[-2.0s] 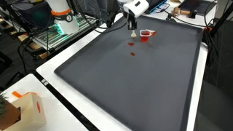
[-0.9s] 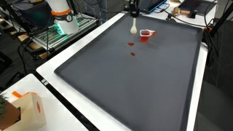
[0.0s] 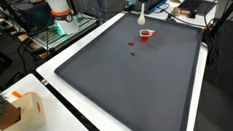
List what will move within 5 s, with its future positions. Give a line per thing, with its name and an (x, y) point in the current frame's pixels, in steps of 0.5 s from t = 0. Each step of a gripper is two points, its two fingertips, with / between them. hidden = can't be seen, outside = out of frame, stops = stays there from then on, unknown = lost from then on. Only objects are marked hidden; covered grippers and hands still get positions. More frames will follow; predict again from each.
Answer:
cream plastic spoon: (142, 15) (143, 14) (144, 13) (145, 17) (145, 25) (145, 30) (145, 32) stops
gripper: (143, 3)/(144, 2) (145, 0)/outside (145, 0)/outside (148, 2)/(148, 0) (146, 15)/(146, 13) (144, 23)/(145, 22) (144, 26)/(145, 25) (146, 26)/(147, 24) (145, 27)/(146, 25) stops

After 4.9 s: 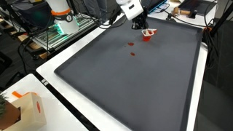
cream plastic spoon: (147, 32) (146, 33) (146, 33) (147, 33) (148, 33) (149, 33) (149, 32) (150, 31) (150, 30) (152, 27) (156, 22)
gripper: (144, 29)/(145, 27) (142, 29)/(143, 28) (142, 30)/(143, 28) (143, 31)/(144, 29) (144, 31)/(145, 29) (144, 31)/(144, 29) (144, 31)/(145, 29) (144, 30)/(145, 28) (143, 30)/(144, 28) (144, 27)/(145, 25) (148, 23)/(149, 20)

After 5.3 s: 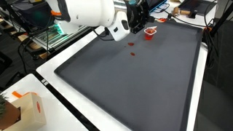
cream plastic spoon: (159, 20) (160, 24) (155, 34) (151, 40) (151, 39) (151, 34) (151, 28) (151, 23) (145, 24) (143, 29) (146, 35)
gripper: (150, 21)/(151, 18) (150, 23)/(151, 20) (147, 31)/(148, 29) (145, 36)/(147, 34) (146, 34)/(148, 32) (146, 31)/(148, 29) (149, 20)/(150, 18) (153, 11)/(154, 10) (148, 11)/(149, 10) (147, 16)/(148, 16) (152, 23)/(152, 24)

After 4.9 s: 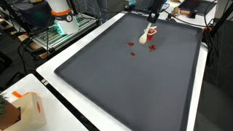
cream plastic spoon: (145, 34) (151, 39) (154, 45) (153, 47) (155, 49) (158, 50) (162, 48) (164, 42) (167, 35) (167, 29) (166, 25)
gripper: (151, 23)/(152, 23) (157, 27)/(157, 27) (159, 32)/(159, 33) (158, 35)/(159, 36) (159, 37)/(160, 37) (162, 38)/(163, 38) (165, 35)/(166, 35) (169, 29)/(170, 28) (169, 22)/(170, 22) (169, 16)/(170, 14) (167, 15)/(168, 13)

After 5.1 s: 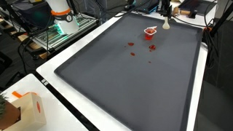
cream plastic spoon: (166, 24) (159, 24) (157, 24) (159, 24) (159, 25) (158, 26) (159, 28) (159, 29) (159, 29) (159, 28) (157, 25)
gripper: (166, 16)/(166, 14) (158, 19)/(159, 17) (156, 21)/(157, 19) (158, 21)/(158, 19) (158, 23)/(159, 21) (157, 24)/(158, 22) (157, 26)/(157, 24) (158, 27)/(159, 25) (158, 26)/(159, 24) (158, 22)/(159, 20) (158, 17)/(159, 15)

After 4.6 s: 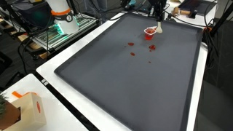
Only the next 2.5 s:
cream plastic spoon: (159, 28) (157, 25) (154, 21) (150, 17) (146, 13) (145, 13)
gripper: (158, 21)/(159, 19) (158, 15)/(159, 14) (153, 9)/(154, 7) (151, 3)/(152, 2) (148, 1)/outside (147, 0)/outside

